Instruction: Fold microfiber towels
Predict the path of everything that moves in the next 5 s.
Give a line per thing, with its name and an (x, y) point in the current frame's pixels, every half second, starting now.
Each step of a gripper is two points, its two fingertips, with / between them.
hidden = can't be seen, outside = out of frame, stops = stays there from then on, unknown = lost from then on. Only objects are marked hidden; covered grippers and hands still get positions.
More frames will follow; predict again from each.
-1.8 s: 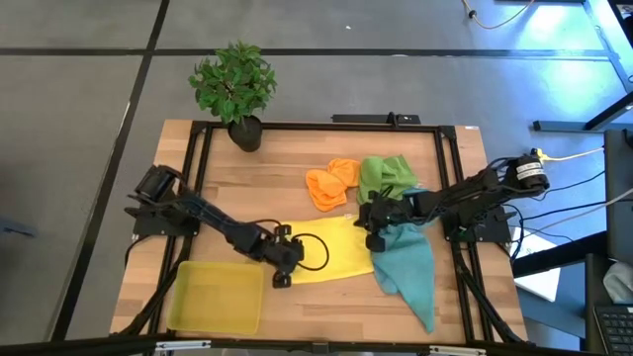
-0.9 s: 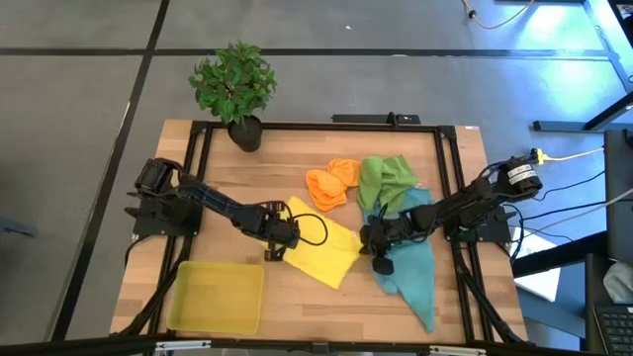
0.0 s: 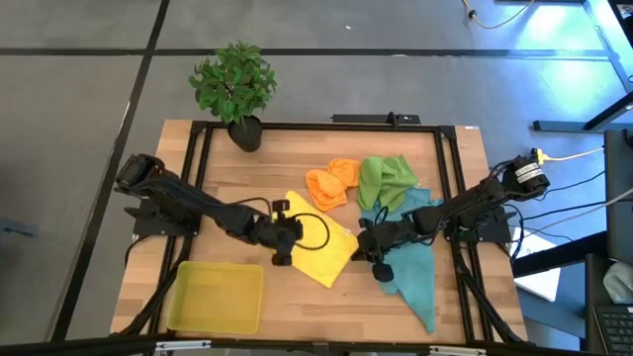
robot's left gripper: (302, 232)/(302, 235) (307, 261)/(307, 265) (310, 257)/(310, 260) (315, 262)/(316, 266) (318, 265)/(318, 272) (321, 267)/(320, 277) (330, 277)/(328, 290) (332, 278)/(328, 289) (328, 276)/(325, 286) (327, 277)/(327, 278) (327, 284)/(327, 284)
robot's right gripper: (351, 261)/(350, 260) (338, 263)/(337, 261) (338, 262)/(338, 260) (339, 262)/(338, 260) (339, 263)/(338, 261) (340, 263)/(339, 261) (341, 263)/(340, 261) (341, 263)/(340, 261) (341, 263)/(340, 261) (347, 261)/(346, 259) (360, 257)/(359, 255)

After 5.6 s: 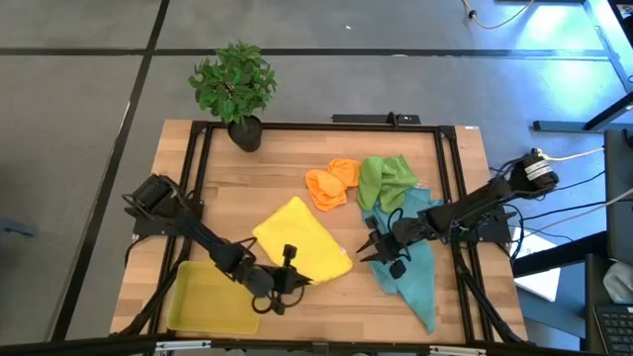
yellow microfiber towel: (302, 242) (301, 240) (302, 239) (301, 237) (300, 237) (299, 237) (299, 237) (305, 236) (318, 231) stops
robot's left gripper: (312, 280)/(312, 280) (313, 267)/(313, 267) (313, 258)/(313, 258) (311, 257)/(311, 257) (310, 257)/(310, 257) (308, 258)/(308, 258) (306, 258)/(306, 258) (315, 248)/(315, 248) (318, 241)/(318, 241) (314, 237)/(314, 237) (314, 237)/(314, 237)
robot's right gripper: (360, 262)/(356, 254) (353, 274)/(344, 257) (348, 274)/(342, 257) (345, 273)/(340, 255) (340, 270)/(337, 254) (342, 264)/(340, 258) (346, 259)/(346, 258) (350, 242)/(350, 242) (356, 229)/(356, 229) (356, 239)/(356, 238) (357, 245)/(357, 244)

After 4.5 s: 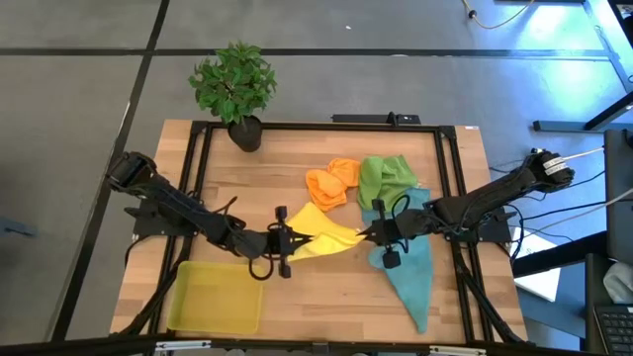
yellow microfiber towel: (318, 234) (319, 235) (322, 229) (330, 211) (331, 202) (326, 224) (329, 256) (326, 260) (325, 256) (324, 251) (323, 250)
robot's left gripper: (314, 237)/(314, 237) (314, 237)/(314, 237) (313, 230)/(313, 230) (306, 197)/(306, 197) (303, 187)/(303, 187) (302, 242)/(302, 242) (296, 291)/(296, 291) (305, 301)/(305, 302) (315, 295)/(312, 306) (314, 285)/(313, 297) (319, 280)/(318, 293)
robot's right gripper: (356, 239)/(356, 238) (357, 245)/(357, 244) (354, 231)/(354, 230) (361, 203)/(361, 203) (363, 191)/(363, 191) (361, 237)/(361, 237) (360, 286)/(360, 286) (350, 278)/(350, 278) (342, 259)/(342, 259) (337, 244)/(337, 244) (337, 243)/(337, 243)

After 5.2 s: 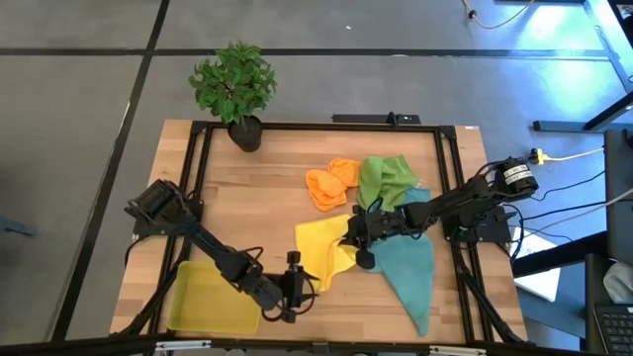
robot's left gripper: (320, 281)/(319, 294) (327, 283)/(327, 296) (326, 275)/(326, 283) (317, 273)/(317, 273) (305, 272)/(305, 272) (302, 269)/(302, 269) (301, 237)/(301, 237) (297, 232)/(297, 232) (297, 223)/(299, 227) (298, 228)/(301, 233) (306, 250)/(307, 256)
robot's right gripper: (337, 243)/(337, 243) (337, 243)/(337, 243) (337, 243)/(337, 243) (340, 245)/(340, 245) (350, 268)/(350, 268) (350, 271)/(350, 271) (348, 241)/(348, 241) (348, 238)/(348, 237) (348, 236)/(349, 233) (346, 237)/(348, 227) (343, 240)/(344, 229)

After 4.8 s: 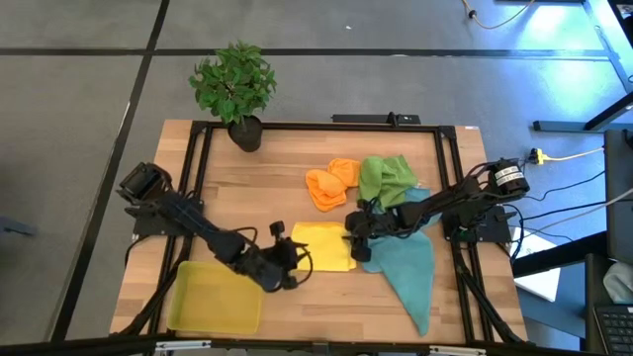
robot's left gripper: (308, 245)/(309, 251) (305, 250)/(307, 255) (307, 250)/(308, 256) (310, 227)/(312, 232) (297, 219)/(299, 224) (299, 220)/(302, 224) (294, 217)/(297, 221) (297, 215)/(300, 220) (302, 247)/(303, 253) (296, 265)/(296, 271) (297, 272)/(297, 279)
robot's right gripper: (342, 238)/(344, 227) (344, 240)/(345, 230) (345, 239)/(346, 228) (337, 242)/(338, 231) (333, 242)/(334, 232) (340, 237)/(341, 228) (342, 238)/(344, 228) (338, 238)/(339, 228) (330, 260)/(328, 249) (334, 279)/(330, 267) (336, 284)/(332, 272)

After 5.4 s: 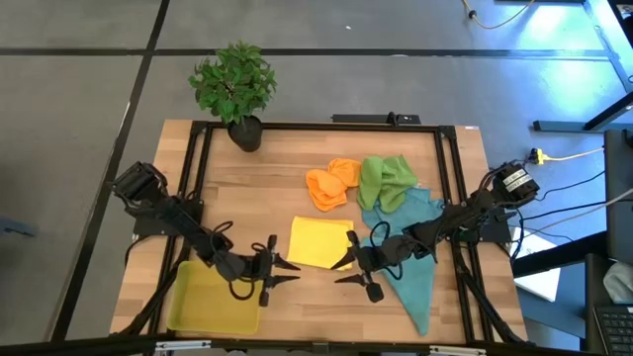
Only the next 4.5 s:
robot's left gripper: (301, 271)/(300, 277) (306, 274)/(305, 280) (302, 276)/(300, 286) (305, 264)/(303, 274) (303, 255)/(300, 269) (303, 249)/(301, 262) (301, 253)/(300, 256) (303, 257)/(303, 257) (307, 256)/(307, 256) (308, 261)/(308, 261)
robot's right gripper: (335, 282)/(331, 271) (337, 286)/(332, 274) (337, 286)/(332, 274) (337, 286)/(333, 274) (336, 284)/(332, 272) (336, 284)/(332, 272) (347, 303)/(341, 291) (346, 298)/(342, 284) (337, 282)/(335, 260) (337, 268)/(337, 252)

